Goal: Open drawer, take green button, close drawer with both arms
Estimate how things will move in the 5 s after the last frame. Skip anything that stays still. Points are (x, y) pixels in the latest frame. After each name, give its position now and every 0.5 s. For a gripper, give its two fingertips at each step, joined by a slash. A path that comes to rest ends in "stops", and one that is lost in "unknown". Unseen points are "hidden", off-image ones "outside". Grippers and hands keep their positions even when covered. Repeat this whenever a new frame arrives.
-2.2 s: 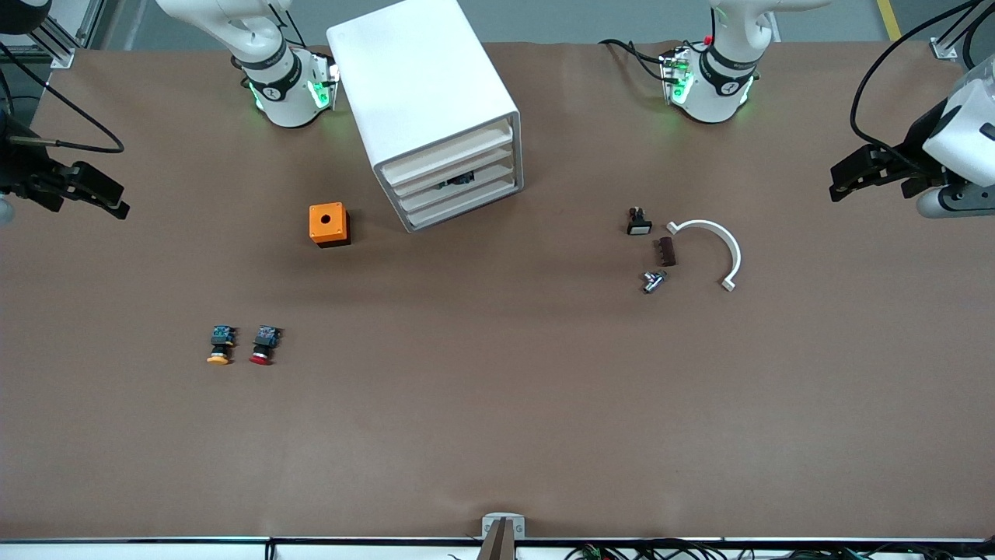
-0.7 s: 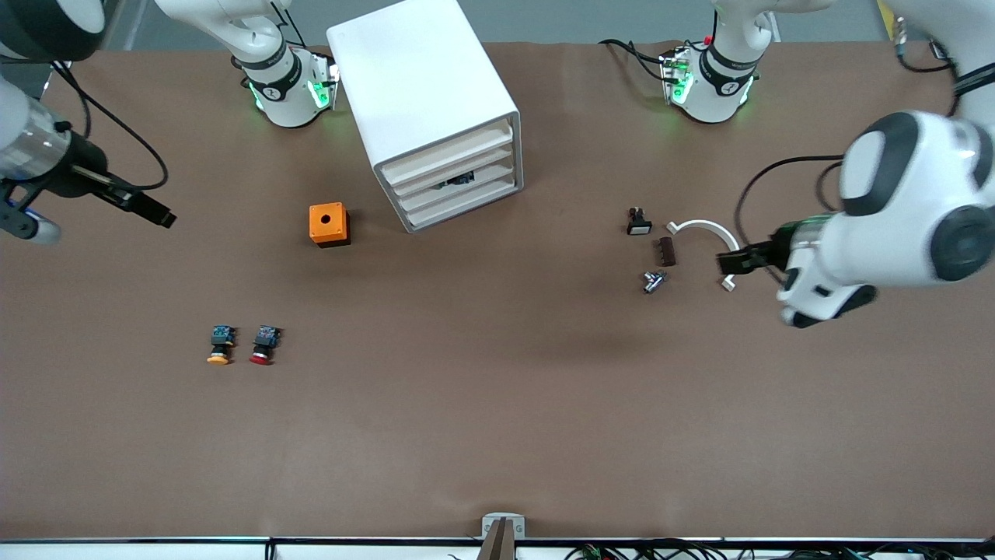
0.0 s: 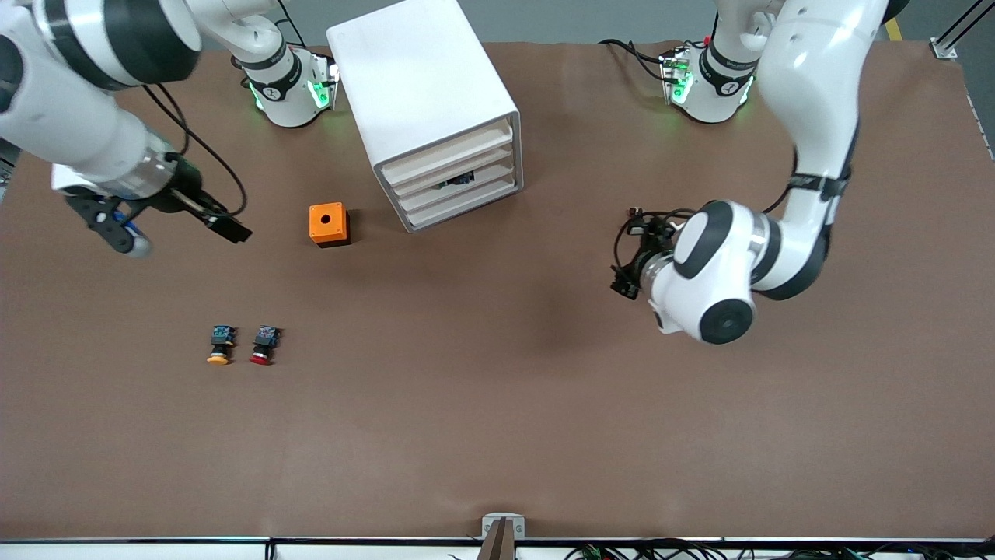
white drawer: (445, 159) (445, 159) (445, 159) (445, 159) (445, 159) (445, 159) (454, 180) (465, 204) stops
green push button: (459, 180) (459, 180) (459, 180) (459, 180) (459, 180) (459, 180) (469, 203) (480, 229) (480, 229) (479, 230) (474, 235)
robot's left gripper: (615, 265)/(637, 225) (572, 254)/(585, 216) (539, 239)/(542, 210) (507, 213)/(507, 193) (490, 194)/(487, 178) (485, 181)/(484, 177) (496, 207)/(495, 203) (510, 238)/(509, 224) (527, 267)/(527, 234) (561, 280)/(563, 242) (600, 296)/(603, 252)
robot's right gripper: (210, 202)/(246, 235) (259, 204)/(292, 241) (305, 209)/(332, 248) (351, 211)/(373, 251) (375, 202)/(397, 242) (397, 195)/(418, 235) (425, 199)/(446, 237) (446, 208)/(463, 244) (462, 214)/(478, 249) (471, 215)/(485, 243) (479, 220)/(486, 235)

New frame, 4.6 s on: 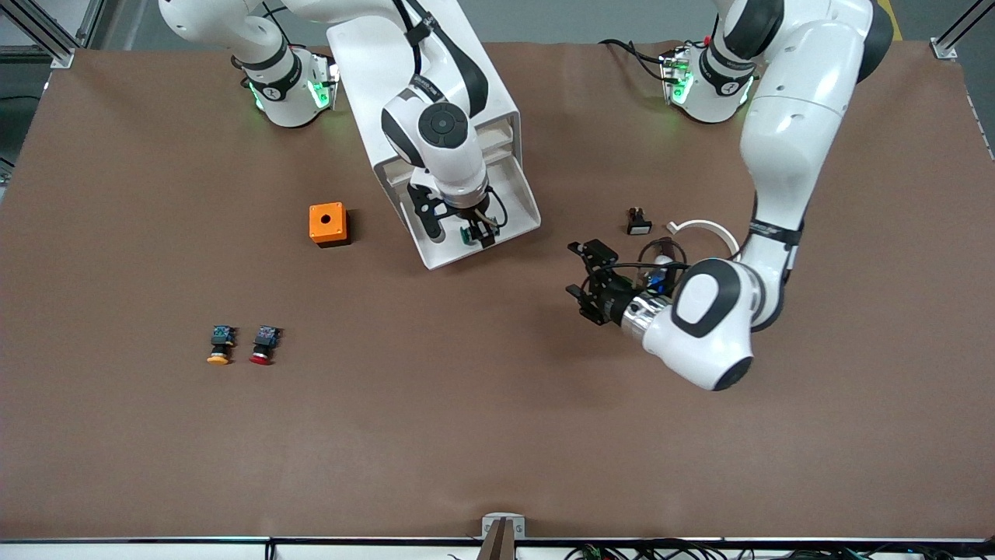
white drawer: (465, 204) (465, 204) (465, 204) (465, 204) (465, 204) (465, 204) (465, 204) (463, 199) (451, 175) (445, 159) (445, 159)
green push button: (479, 230) (473, 235) (457, 248) (385, 291) (313, 329) (295, 345) (304, 350) (311, 353) stops
robot's left gripper: (568, 284)/(569, 245) (603, 296)/(606, 251) (629, 290)/(632, 242) (606, 289)/(624, 241) (592, 311)/(631, 284) (536, 304)/(579, 291) (505, 287)/(546, 278) (483, 259)/(522, 248) (461, 231)/(499, 220) (449, 205)/(486, 194) (448, 208)/(484, 196)
robot's right gripper: (472, 215)/(485, 242) (480, 220)/(488, 235) (457, 236)/(469, 249) (382, 276)/(400, 284) (298, 324)/(318, 327) (280, 351)/(299, 352) (295, 353)/(313, 353) (290, 350)/(317, 352) (233, 335)/(274, 339) (158, 296)/(204, 301) (92, 236)/(144, 247)

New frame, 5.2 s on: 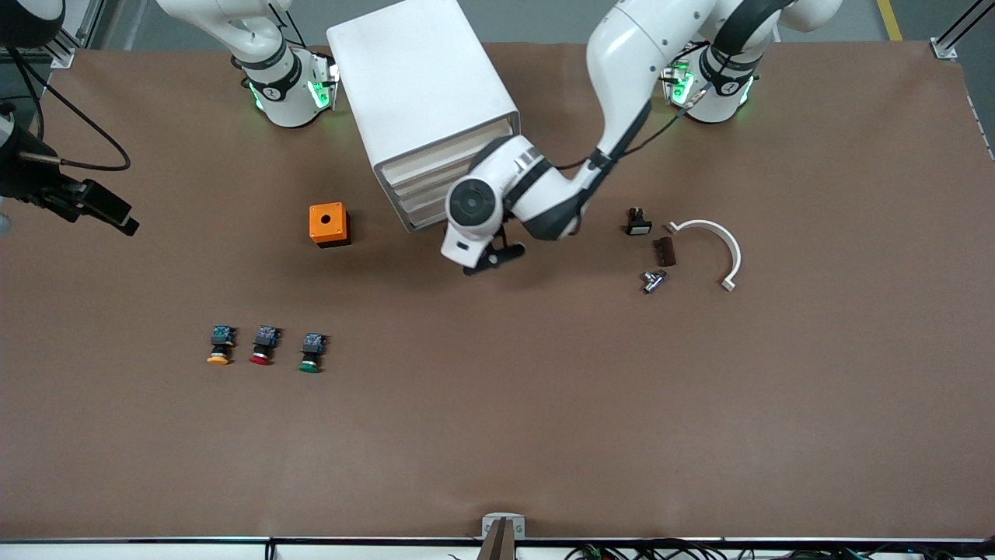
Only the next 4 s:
robot's left gripper: (461, 232)/(498, 218) (570, 308)/(612, 282) (736, 328)/(783, 299) (831, 265)/(890, 243) (863, 212)/(930, 196) (876, 174)/(945, 162) (875, 174)/(944, 163) (864, 174)/(933, 165) (837, 173)/(905, 167)
robot's right gripper: (80, 218)/(133, 231) (38, 197)/(97, 209) (51, 232)/(111, 243) (56, 245)/(115, 256) (48, 243)/(109, 251) stops

